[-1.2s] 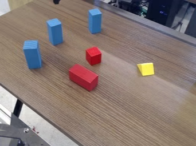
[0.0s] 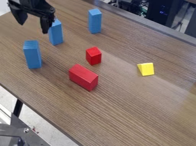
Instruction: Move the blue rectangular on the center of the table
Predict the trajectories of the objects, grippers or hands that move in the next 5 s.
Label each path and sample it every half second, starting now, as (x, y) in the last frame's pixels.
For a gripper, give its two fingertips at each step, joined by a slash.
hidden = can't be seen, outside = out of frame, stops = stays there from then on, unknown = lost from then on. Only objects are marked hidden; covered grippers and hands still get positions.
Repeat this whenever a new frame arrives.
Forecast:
blue rectangular block: (32, 54) (32, 54) (32, 54) (31, 54) (28, 54) (36, 29) (72, 17) (106, 14) (114, 23) (115, 37) (116, 38)
black robot gripper: (22, 25)/(45, 33) (19, 35)/(42, 41) (17, 43)/(41, 47) (18, 48)/(39, 50) (17, 50)/(35, 51) (25, 24)/(43, 26) (62, 11)/(79, 13) (98, 7)/(114, 11) (108, 16)/(121, 22) (108, 31)/(123, 37) (102, 21)/(123, 28)

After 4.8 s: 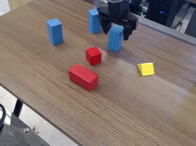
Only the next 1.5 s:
black robot gripper: (106, 33)/(126, 40) (98, 9)/(121, 16) outside outside

